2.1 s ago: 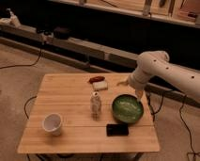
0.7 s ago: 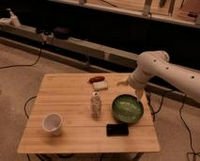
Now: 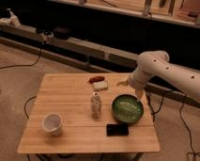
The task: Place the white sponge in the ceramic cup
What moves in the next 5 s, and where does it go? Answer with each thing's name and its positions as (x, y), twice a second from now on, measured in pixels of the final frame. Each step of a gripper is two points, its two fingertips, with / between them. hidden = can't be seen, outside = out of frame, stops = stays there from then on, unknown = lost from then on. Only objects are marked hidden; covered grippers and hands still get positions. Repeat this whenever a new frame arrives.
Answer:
robot's right gripper: (121, 86)/(139, 99) (120, 79)/(138, 92) (115, 74)/(131, 87) (108, 74)/(123, 86) (105, 75)/(120, 86) (104, 77)/(118, 87) (102, 78)/(116, 87) (100, 80)/(115, 87) (99, 81)/(115, 86) (99, 80)/(114, 85) (97, 80)/(113, 83)

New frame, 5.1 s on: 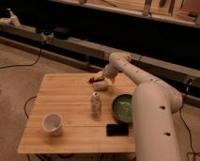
white sponge: (100, 86) (98, 86) (95, 86) (95, 86) (95, 86) (96, 86) (101, 83) (98, 80) (95, 78) (92, 78) (88, 80)
robot's right gripper: (97, 80)/(112, 82) (95, 81)/(110, 84) (97, 84)/(106, 86) (98, 86)/(106, 87) (98, 86)/(105, 88) (100, 86)/(103, 87) (106, 81)/(109, 83) (108, 78)/(111, 79) (103, 77)/(107, 78) (98, 75)/(101, 76) (95, 78)/(99, 79)

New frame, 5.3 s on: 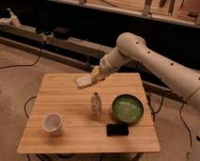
white sponge: (86, 81) (72, 89) (63, 95) (57, 100) (52, 105) (54, 109) (53, 117) (53, 117) (52, 117) (52, 117) (53, 123)
robot's right gripper: (94, 79)/(98, 79) (80, 83)/(84, 82) (69, 90)/(72, 89) (61, 94)/(65, 92) (57, 98)/(61, 95) (60, 100)/(62, 97) (56, 106)/(58, 102) (57, 106)/(59, 102) (55, 108)/(59, 100) (51, 114)/(61, 95) (50, 115)/(60, 95)

